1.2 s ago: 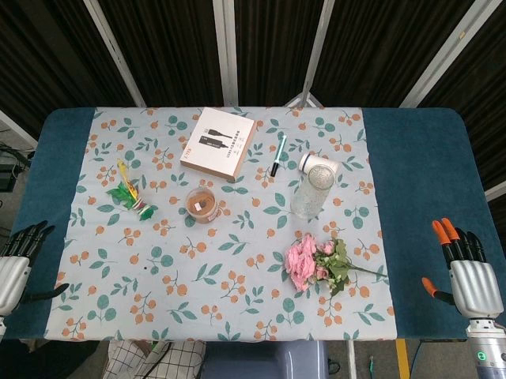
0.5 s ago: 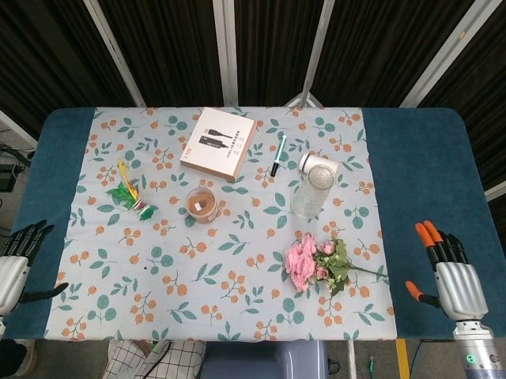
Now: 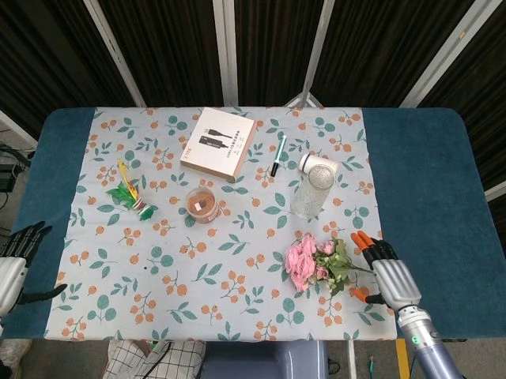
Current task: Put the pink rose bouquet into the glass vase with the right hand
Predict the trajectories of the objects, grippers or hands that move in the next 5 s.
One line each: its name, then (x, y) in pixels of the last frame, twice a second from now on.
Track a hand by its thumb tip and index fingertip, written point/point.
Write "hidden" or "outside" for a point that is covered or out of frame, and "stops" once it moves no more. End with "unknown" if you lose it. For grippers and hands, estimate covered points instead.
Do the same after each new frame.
pink rose bouquet: (323, 265) (323, 265) (322, 268) (331, 247) (360, 181) (388, 117) (359, 107) (341, 126) (325, 147) (320, 153) (320, 161)
right robot hand: (352, 290)/(353, 235) (326, 289)/(322, 236) (315, 284)/(314, 240) (326, 258)/(330, 225) (354, 192)/(365, 160) (365, 128)/(379, 109) (337, 116)/(351, 100) (323, 132)/(336, 117) (311, 151)/(323, 136) (308, 161)/(342, 121) (316, 176)/(356, 120)

